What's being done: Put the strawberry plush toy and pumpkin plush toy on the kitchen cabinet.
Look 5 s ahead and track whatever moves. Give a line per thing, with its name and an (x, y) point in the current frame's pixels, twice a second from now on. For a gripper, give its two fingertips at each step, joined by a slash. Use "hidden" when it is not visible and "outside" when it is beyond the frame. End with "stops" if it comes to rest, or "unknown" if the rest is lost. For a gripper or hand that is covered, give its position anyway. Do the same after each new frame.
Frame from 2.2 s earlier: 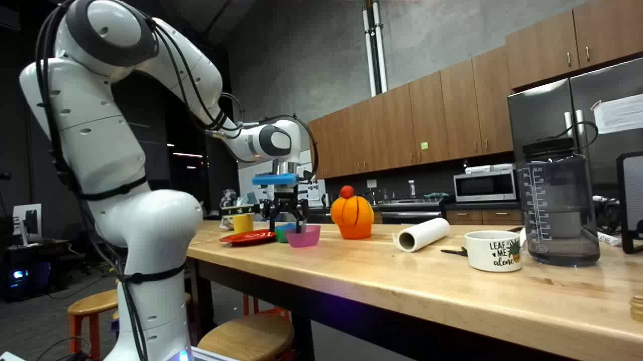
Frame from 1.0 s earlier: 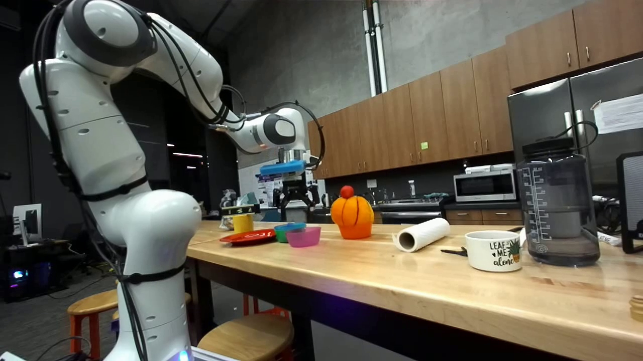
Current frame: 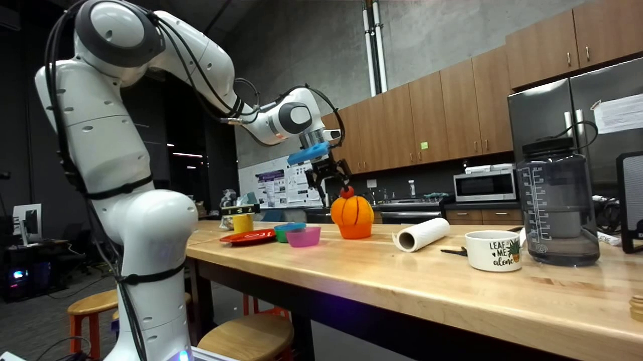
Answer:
red strawberry plush toy: (347, 193) (347, 193) (347, 193) (347, 191) (359, 191) (358, 206) (356, 225) (357, 239) stops
gripper: (347, 192)/(324, 198) (352, 193)/(332, 198) (351, 196)/(340, 198) (353, 194)/(343, 197) (366, 194)/(356, 198) (366, 211)/(356, 214) (362, 232)/(353, 232) (360, 244)/(351, 244) (363, 238)/(349, 239) (363, 217)/(346, 218) (355, 205)/(335, 204)

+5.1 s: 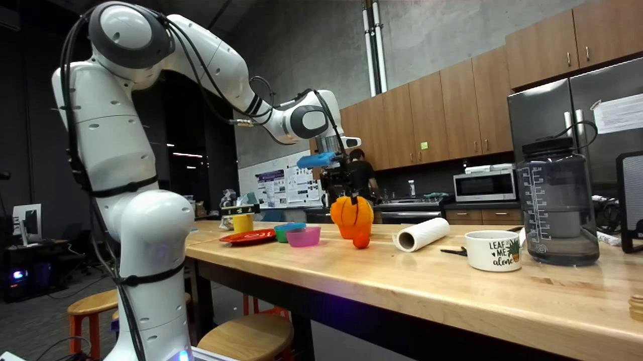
orange pumpkin plush toy: (352, 214) (352, 214) (353, 214) (355, 212) (352, 200) (340, 192) (329, 199) (320, 206) (310, 214) (309, 216) (309, 220)
gripper: (355, 205)/(335, 204) (355, 205)/(334, 204) (352, 212)/(338, 211) (348, 208)/(345, 208) (346, 194)/(343, 194) (334, 187)/(332, 187) (322, 195)/(320, 196) (314, 203)/(312, 204) (306, 209)/(304, 209) (304, 212)/(302, 212) (308, 211)/(299, 212)

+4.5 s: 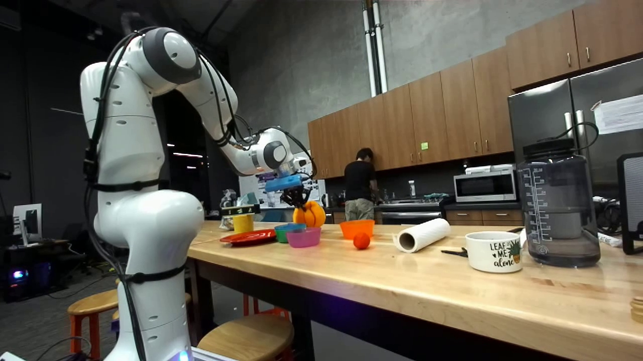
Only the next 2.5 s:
gripper: (304, 212)/(302, 212) (307, 211)/(300, 213) (316, 201)/(298, 205) (316, 198)/(296, 202) (309, 199)/(288, 201) (305, 200)/(282, 203)

